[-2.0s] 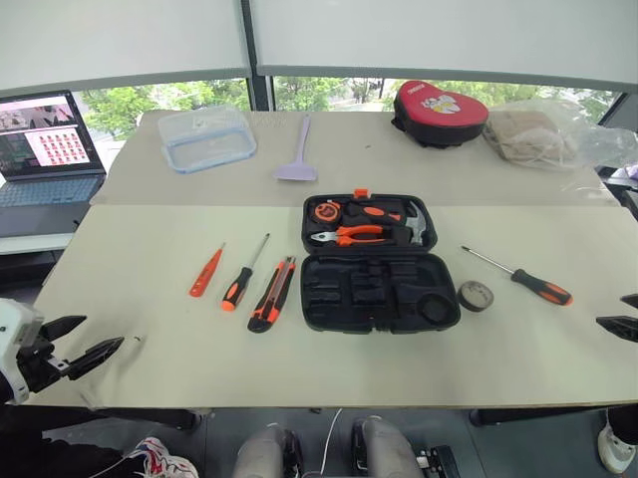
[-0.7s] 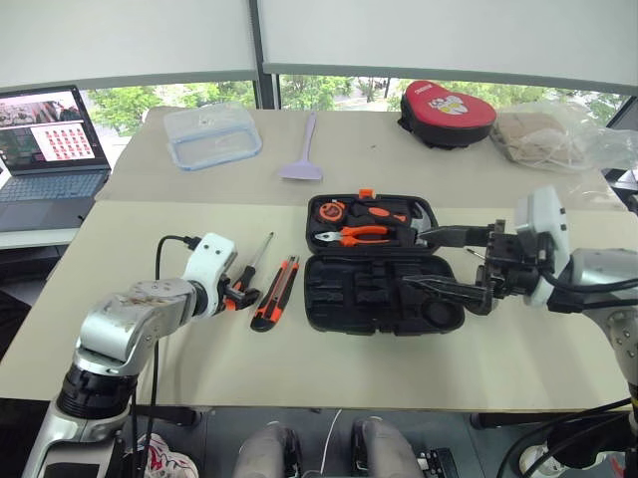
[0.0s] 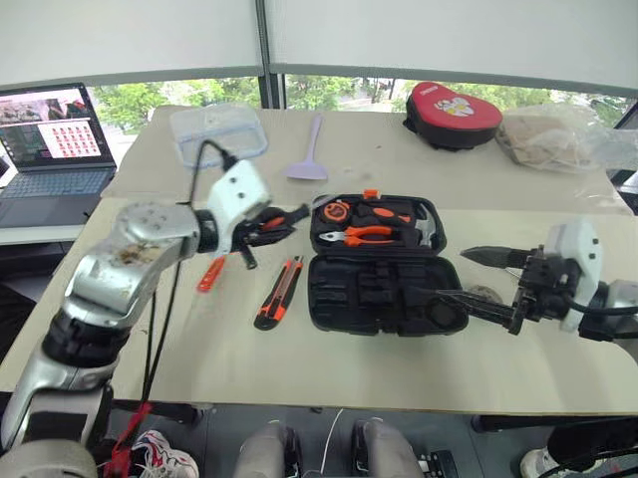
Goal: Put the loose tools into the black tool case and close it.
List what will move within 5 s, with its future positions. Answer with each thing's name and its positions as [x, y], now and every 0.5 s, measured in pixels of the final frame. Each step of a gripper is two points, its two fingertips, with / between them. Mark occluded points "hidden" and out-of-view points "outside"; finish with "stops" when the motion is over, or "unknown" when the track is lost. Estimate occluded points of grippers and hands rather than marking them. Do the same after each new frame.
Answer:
small black and orange screwdriver: [291, 216] [355, 256] [359, 262] [359, 264] [359, 264] [357, 264] stops
large black and orange screwdriver: [526, 280] [526, 280] [526, 280] [526, 280] [526, 280] [526, 280] [526, 280] [525, 279] [509, 275] [467, 270] [409, 271]
roll of black tape: [483, 299] [483, 299] [483, 299] [483, 299] [483, 299] [481, 298] [476, 296] [475, 295] [471, 294] [468, 292] [473, 294]
black tool case: [381, 266] [381, 266] [381, 266] [381, 266] [381, 266] [379, 265] [376, 264] stops
left gripper: [296, 229]/[286, 213] [342, 261]/[338, 253] [343, 265]/[340, 256] [347, 272]/[344, 257] [355, 267]/[352, 259] [339, 279]/[339, 260] [310, 302]/[315, 261] [302, 324]/[308, 269] [294, 330]/[300, 274] [286, 330]/[292, 275] [288, 330]/[295, 277]
right gripper: [435, 294]/[460, 253] [449, 294]/[476, 257] [455, 291]/[482, 253] [450, 291]/[478, 254] [449, 293]/[477, 257] [474, 295]/[504, 263] [516, 291]/[548, 265] [527, 294]/[556, 273] [512, 294]/[532, 278] [479, 287]/[489, 271] [426, 281]/[430, 263]

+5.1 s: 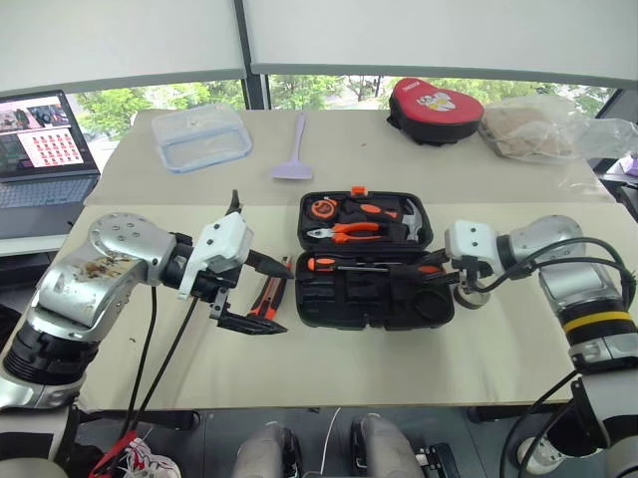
left gripper: [288, 330]/[295, 277] [288, 323]/[294, 271] [287, 316]/[293, 264] [286, 314]/[292, 263] [285, 314]/[290, 262] [284, 314]/[289, 262] [285, 314]/[290, 263] [286, 314]/[291, 263] [286, 313]/[291, 263] [285, 313]/[290, 263] [248, 303]/[235, 263]
right gripper: [416, 280]/[419, 261] [409, 282]/[409, 255] [400, 284]/[399, 247] [399, 283]/[397, 253] [386, 271]/[388, 258] [379, 260]/[383, 254] [378, 267]/[381, 260] [376, 273]/[379, 267] [375, 275]/[377, 269] [379, 278]/[381, 272] [394, 266]/[398, 243]

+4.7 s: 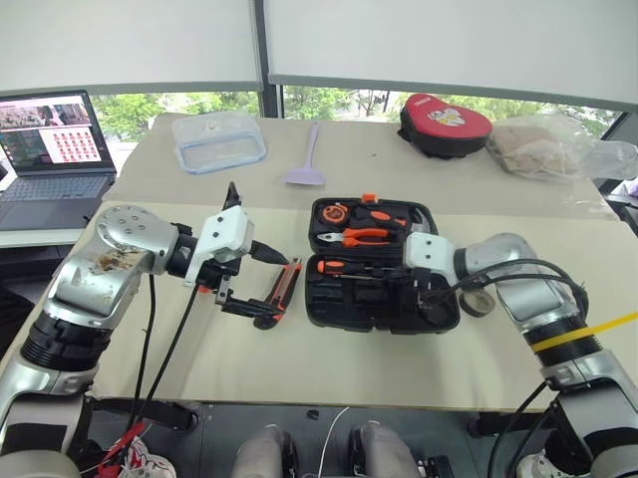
small black and orange screwdriver: [360, 268] [347, 266] [352, 266] [355, 266] [355, 266] [355, 266] [355, 266] [358, 266] [362, 265] stops
orange voltage tester pen: [213, 272] [197, 275] [202, 273] [204, 271] [212, 257] [293, 255] [348, 273] [353, 281] stops
black and orange utility knife: [279, 295] [265, 298] [270, 296] [272, 295] [274, 294] [276, 293] [276, 293] [278, 293] [281, 292] stops
left gripper: [284, 313]/[289, 263] [224, 296]/[198, 263] [214, 280]/[196, 264] [207, 272]/[194, 266] [211, 264]/[201, 257] [285, 261]/[279, 253] [336, 277]/[332, 267] [342, 282]/[339, 270] [345, 280]/[342, 263] [352, 271]/[350, 260] [349, 266]/[347, 257]
right gripper: [382, 280]/[384, 274] [402, 257]/[407, 222] [382, 285]/[387, 239] [368, 301]/[375, 250] [376, 306]/[389, 257] [413, 317]/[432, 274] [430, 321]/[452, 282] [429, 318]/[453, 281] [428, 314]/[453, 277] stops

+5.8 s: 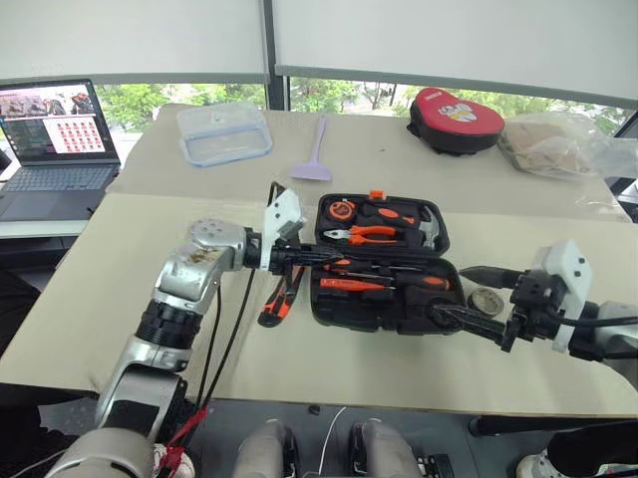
black and orange utility knife: [283, 292] [279, 293] [281, 292] [276, 290] [257, 285] [335, 267] [374, 307] stops
black tool case: [386, 266] [381, 266] [383, 266] [384, 267] [378, 266] [395, 267] [395, 267] [395, 267] [396, 267] [401, 267] [396, 266]
left gripper: [344, 258]/[342, 252] [293, 273]/[285, 241] [274, 307]/[259, 271] [277, 301]/[255, 284] [258, 297]/[243, 286] [317, 280]/[314, 258] [351, 314]/[349, 296] [359, 314]/[356, 298] [365, 296]/[363, 286] [364, 314]/[361, 306] [339, 293]/[337, 260]
right gripper: [433, 308]/[459, 272] [482, 312]/[507, 278] [477, 301]/[498, 261] [436, 299]/[451, 251] [423, 311]/[440, 263] [434, 327]/[449, 281] [436, 339]/[453, 295] [436, 336]/[455, 293] [437, 335]/[456, 292] [437, 337]/[457, 295] [470, 339]/[493, 303]

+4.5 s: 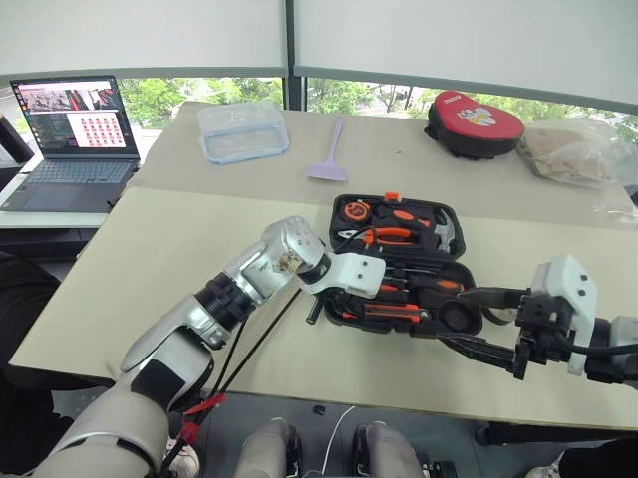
small black and orange screwdriver: [375, 266] [373, 265] [372, 265] [372, 265] [372, 265] [372, 265] [372, 265] [372, 265] [371, 267] [370, 274] [371, 293]
large black and orange screwdriver: [415, 283] [412, 281] [411, 280] [411, 280] [411, 280] [411, 280] [411, 280] [411, 280] [411, 282] [412, 289] [417, 311]
orange voltage tester pen: [363, 286] [361, 285] [359, 285] [359, 285] [359, 285] [359, 285] [359, 285] [359, 285] [358, 287] [358, 294] [359, 315]
black and orange utility knife: [381, 313] [376, 311] [373, 310] [373, 310] [373, 310] [373, 310] [373, 310] [373, 310] [372, 312] [372, 320] [373, 344]
roll of black tape: [496, 308] [495, 305] [491, 300] [486, 291] [466, 290] [457, 320] [453, 313] [452, 313] [452, 315] [454, 324] [459, 351]
black tool case: [401, 267] [396, 266] [392, 266] [392, 266] [392, 266] [392, 266] [392, 266] [392, 266] [392, 268] [393, 275] [396, 295]
left gripper: [364, 314]/[361, 306] [339, 293]/[337, 260] [320, 287]/[320, 235] [318, 309]/[319, 254] [318, 324]/[320, 268] [318, 325]/[320, 270] [315, 321]/[317, 267] [310, 306]/[307, 262] [312, 298]/[310, 275] [314, 299]/[313, 293] [306, 325]/[304, 317]
right gripper: [437, 337]/[457, 295] [470, 339]/[493, 303] [489, 331]/[512, 304] [476, 309]/[491, 293] [449, 302]/[460, 292] [432, 337]/[445, 320] [436, 324]/[447, 305] [457, 293]/[464, 288] [462, 293]/[467, 288] [470, 302]/[472, 295] [480, 325]/[484, 319]

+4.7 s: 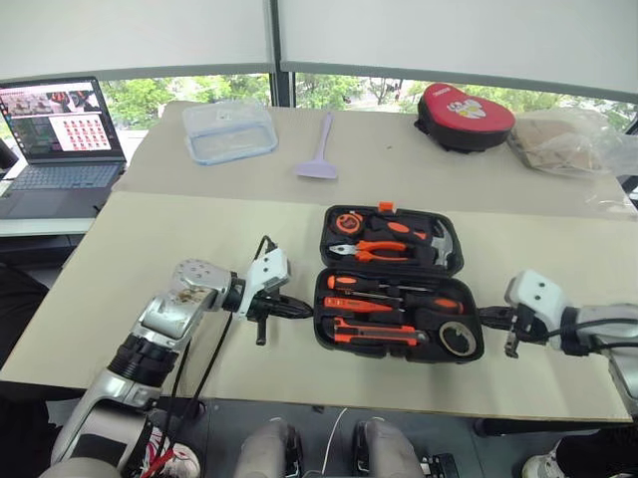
small black and orange screwdriver: [371, 285] [372, 299] [372, 299] [369, 296] [367, 294] [355, 250] [350, 264] hidden hidden hidden hidden
large black and orange screwdriver: [416, 301] [418, 318] [418, 318] [415, 316] [412, 314] [397, 262] [392, 277] hidden hidden hidden hidden
orange voltage tester pen: [359, 306] [359, 321] [359, 321] [356, 318] [354, 316] [344, 270] [339, 285] hidden hidden hidden hidden
black and orange utility knife: [374, 334] [373, 351] [373, 351] [370, 348] [367, 346] [359, 295] [353, 309] [338, 320] hidden hidden hidden
roll of black tape: [458, 339] [461, 360] [461, 360] [457, 357] [454, 355] [437, 293] [433, 309] [418, 326] hidden hidden hidden
black tool case: [396, 286] [397, 301] [397, 301] [394, 298] [392, 296] [379, 232] [378, 245] [366, 282] [370, 301] [370, 301] [368, 291]
left gripper: [313, 315]/[312, 309] [301, 332]/[299, 323] [320, 244]/[316, 239] [323, 242]/[321, 236] [327, 240]/[326, 232] [310, 193]/[309, 185] [303, 208]/[301, 199] [285, 273]/[276, 246] [261, 284]/[249, 251] [284, 258]/[278, 242] [304, 254]/[301, 248]
right gripper: [476, 318]/[477, 311] [483, 330]/[488, 325] [463, 249]/[485, 238] [459, 248]/[472, 239] [455, 247]/[458, 240] [446, 189]/[448, 179] [454, 206]/[457, 196] [443, 292]/[458, 268] [438, 373]/[449, 349] [419, 374]/[424, 363] [410, 332]/[416, 325]

